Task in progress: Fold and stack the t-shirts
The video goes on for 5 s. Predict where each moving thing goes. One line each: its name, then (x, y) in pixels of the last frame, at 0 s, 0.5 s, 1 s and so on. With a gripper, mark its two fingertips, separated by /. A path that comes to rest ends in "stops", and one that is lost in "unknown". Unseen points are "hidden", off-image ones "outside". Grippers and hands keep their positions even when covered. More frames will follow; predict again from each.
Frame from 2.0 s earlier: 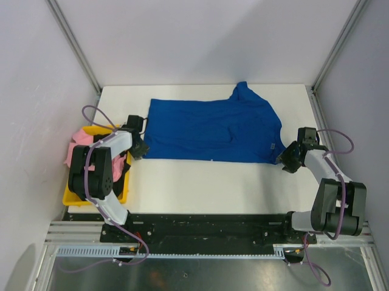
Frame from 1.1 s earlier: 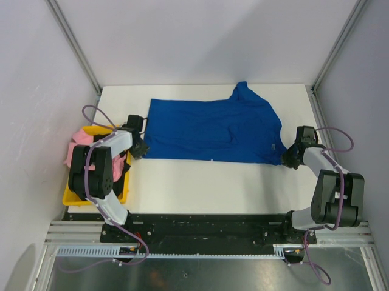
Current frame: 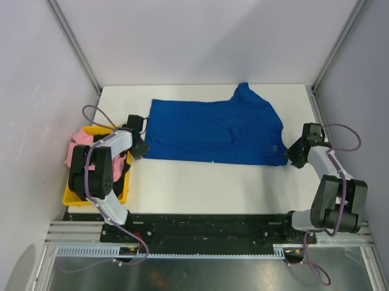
blue t-shirt: (216, 130) (216, 130) (216, 130) (217, 130) (219, 131) (219, 131) (219, 134) (217, 145) (215, 152) stops
robot's left gripper: (140, 157)/(144, 155) (140, 157)/(144, 155) (140, 157)/(144, 155) (140, 157)/(144, 155) (141, 155)/(146, 151) (147, 157)/(151, 154) (149, 159)/(149, 159) (141, 178)/(141, 178) (137, 188)/(139, 186) (130, 164)/(141, 156) (145, 126)/(151, 123)
robot's right gripper: (286, 158)/(291, 163) (280, 160)/(286, 165) (281, 162)/(287, 168) (285, 164)/(285, 164) (288, 164)/(288, 164) (288, 164)/(288, 164) (290, 165)/(290, 165) (292, 173)/(292, 173) (289, 180)/(295, 188) (278, 151)/(287, 158) (255, 121)/(262, 125)

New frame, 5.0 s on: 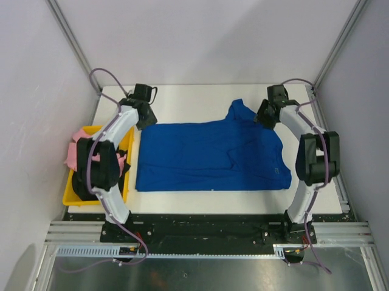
robot's right gripper: (255, 124)/(263, 127) (246, 104)/(253, 107) (246, 106)/(253, 109) (243, 106)/(250, 109) (245, 106)/(250, 108) (248, 110)/(249, 110) (263, 113)/(263, 113) (262, 115)/(268, 117) (260, 98)/(268, 101) (260, 104)/(266, 107) (261, 105)/(261, 105)

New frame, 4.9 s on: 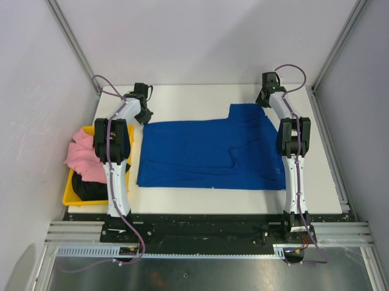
blue t-shirt: (216, 152) (216, 151) (216, 150) (216, 151) (215, 152) (215, 158) stops
robot's left gripper: (146, 124)/(146, 124) (147, 120)/(147, 120) (147, 119)/(147, 119) (146, 115)/(146, 115) (145, 118)/(145, 118) (143, 142)/(143, 142) (142, 140)/(142, 140) (143, 144)/(145, 142) (143, 146)/(146, 144) (142, 146)/(145, 144) (144, 141)/(144, 141)
robot's right gripper: (261, 105)/(261, 105) (261, 104)/(261, 104) (264, 93)/(264, 93) (266, 99)/(266, 99) (272, 107)/(272, 107) (273, 141)/(273, 141) (276, 146)/(276, 146) (273, 148)/(273, 148) (272, 148)/(272, 148) stops

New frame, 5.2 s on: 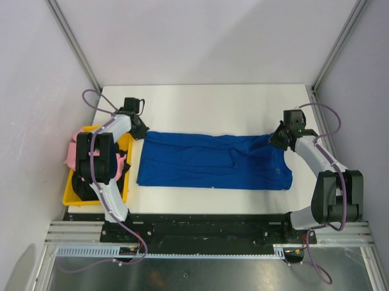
robot's left gripper: (144, 137)/(144, 137) (142, 124)/(142, 124) (142, 119)/(142, 119) (139, 137)/(139, 137) (139, 144)/(139, 144) (138, 149)/(138, 149) (140, 153)/(140, 153) (139, 149)/(139, 149) (140, 156)/(140, 156) stops
robot's right gripper: (270, 143)/(270, 143) (273, 106)/(273, 106) (274, 105)/(274, 105) (278, 124)/(278, 124) (279, 142)/(279, 142) (283, 143)/(283, 143) (280, 154)/(280, 154) (284, 151)/(284, 151) (277, 169)/(277, 169) (281, 162)/(281, 162) (280, 164)/(280, 164)

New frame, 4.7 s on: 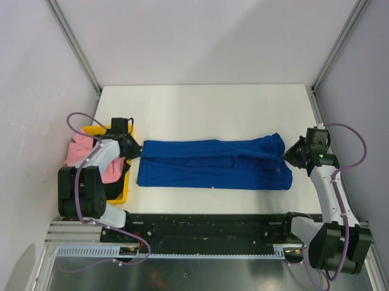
robot's left gripper: (140, 155)/(140, 155) (140, 155)/(140, 155) (138, 159)/(142, 156) (136, 156)/(144, 149) stops
robot's right gripper: (283, 156)/(283, 156) (275, 170)/(275, 170) (271, 171)/(276, 175) (255, 151)/(262, 155) (250, 151)/(257, 154) (253, 154)/(253, 154) (250, 158)/(250, 158) (249, 159)/(253, 161) (249, 161)/(249, 161) (246, 160)/(252, 161) (249, 161)/(249, 161)

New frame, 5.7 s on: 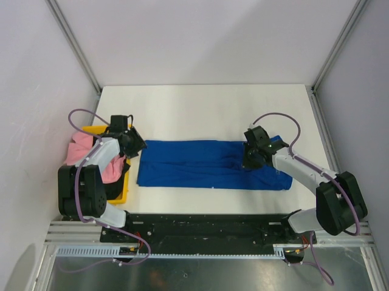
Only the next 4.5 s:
robot's left gripper: (138, 154)/(146, 148) (139, 154)/(147, 148) (143, 154)/(151, 148) (152, 145)/(157, 142) (153, 145)/(156, 142) (150, 144)/(153, 141) (150, 144)/(153, 141) (149, 144)/(153, 141) (149, 144)/(154, 139) (146, 137)/(155, 131)
robot's right gripper: (243, 167)/(243, 167) (235, 174)/(235, 174) (238, 165)/(244, 167) (270, 146)/(275, 150) (274, 144)/(279, 148) (274, 136)/(280, 140) (274, 136)/(276, 138) (281, 135)/(281, 135) (281, 134)/(286, 138) (279, 136)/(285, 142)

